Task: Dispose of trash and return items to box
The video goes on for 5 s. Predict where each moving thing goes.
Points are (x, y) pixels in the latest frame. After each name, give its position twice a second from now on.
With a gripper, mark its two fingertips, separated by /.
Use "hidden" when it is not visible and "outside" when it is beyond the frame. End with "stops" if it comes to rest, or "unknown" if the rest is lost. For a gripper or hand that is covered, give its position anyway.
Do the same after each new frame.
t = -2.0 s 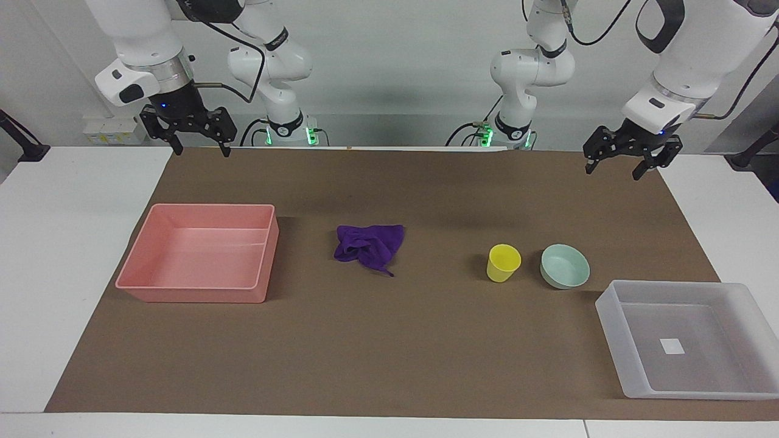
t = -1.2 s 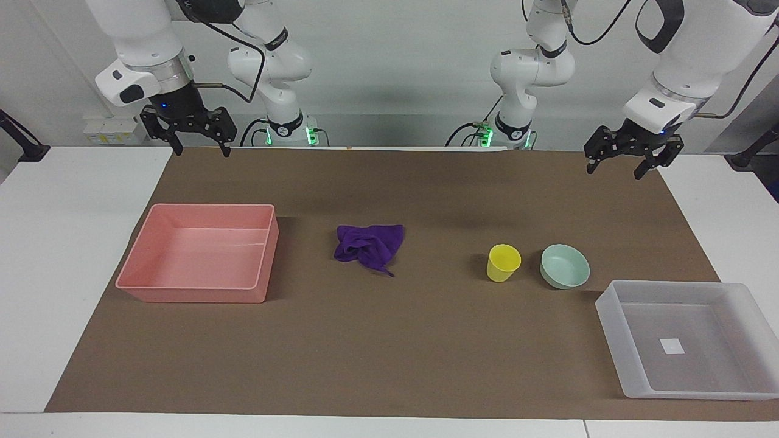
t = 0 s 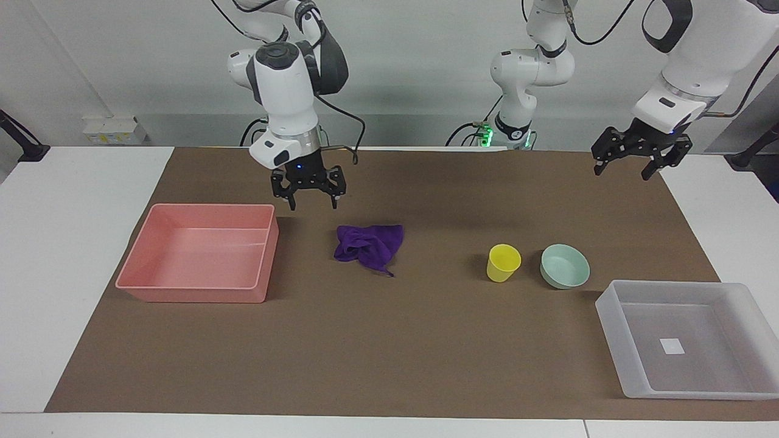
purple cloth: (370, 246) (370, 246) (370, 246) (371, 246) (369, 244) (347, 235) (294, 217) (229, 207) (199, 224) (212, 248) (225, 257)
pale green bowl: (565, 266) (565, 266) (565, 266) (565, 266) (565, 266) (565, 265) (574, 259) (617, 264) (665, 299) (686, 340) (680, 353)
robot's left gripper: (600, 173)/(644, 177) (604, 187)/(647, 189) (604, 214)/(644, 215) (584, 245)/(619, 246) (571, 258)/(603, 258) (569, 266)/(589, 266) (588, 262)/(590, 262) (639, 265)/(641, 265) (704, 307)/(705, 307) (709, 345)/(710, 345) (699, 352)/(700, 351)
robot's right gripper: (296, 208)/(334, 206) (339, 237)/(373, 233) (341, 245)/(374, 241) (348, 252)/(369, 248) (355, 247)/(359, 247) (338, 224)/(342, 224) (282, 202)/(285, 203) (201, 192)/(205, 192) (180, 219)/(183, 219) (199, 245)/(202, 245) (203, 254)/(208, 254)

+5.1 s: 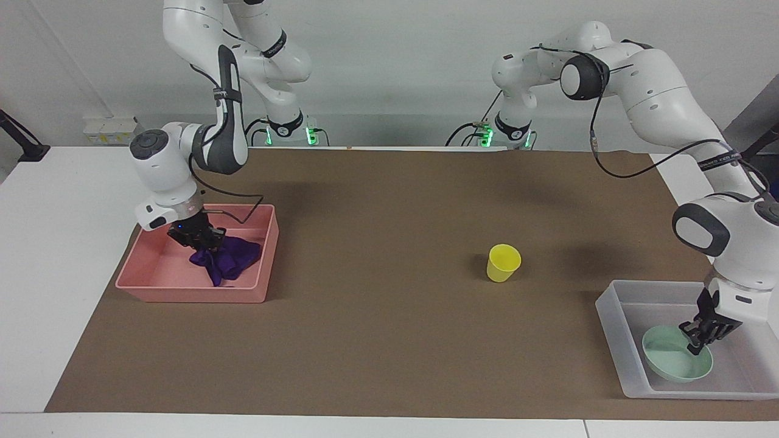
yellow cup: (503, 263) (503, 263) (503, 263) (503, 263) (503, 263) (503, 263) (503, 263) (506, 263) (546, 268) (621, 279) (677, 298)
robot's left gripper: (695, 351)/(697, 351) (684, 345)/(685, 345) (679, 339)/(703, 332) (650, 300)/(689, 296) (574, 253)/(614, 256) (524, 255)/(562, 259) (509, 257)/(543, 261) (516, 262)/(526, 263) (545, 266)/(546, 266) (638, 274)/(639, 274) (709, 291)/(710, 291)
robot's right gripper: (204, 255)/(214, 256) (206, 245)/(240, 250) (202, 219)/(239, 224) (177, 180)/(218, 186) (146, 142)/(189, 147) (159, 146)/(201, 150) (174, 147)/(218, 150) stops

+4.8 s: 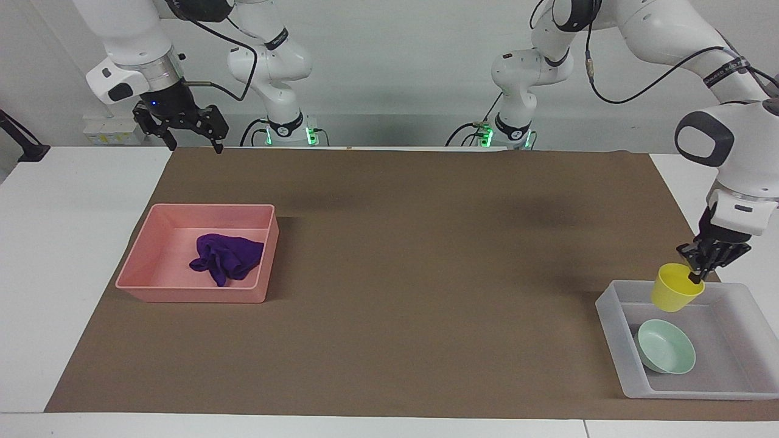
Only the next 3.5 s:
yellow cup: (676, 287) (680, 318) (668, 337) stops
robot's left gripper: (698, 281)/(699, 281) (701, 312)/(702, 312) (688, 331)/(689, 330) (677, 331)/(695, 327) (657, 296)/(699, 298) (599, 238)/(644, 247) (581, 202)/(625, 211) (587, 182)/(631, 190)

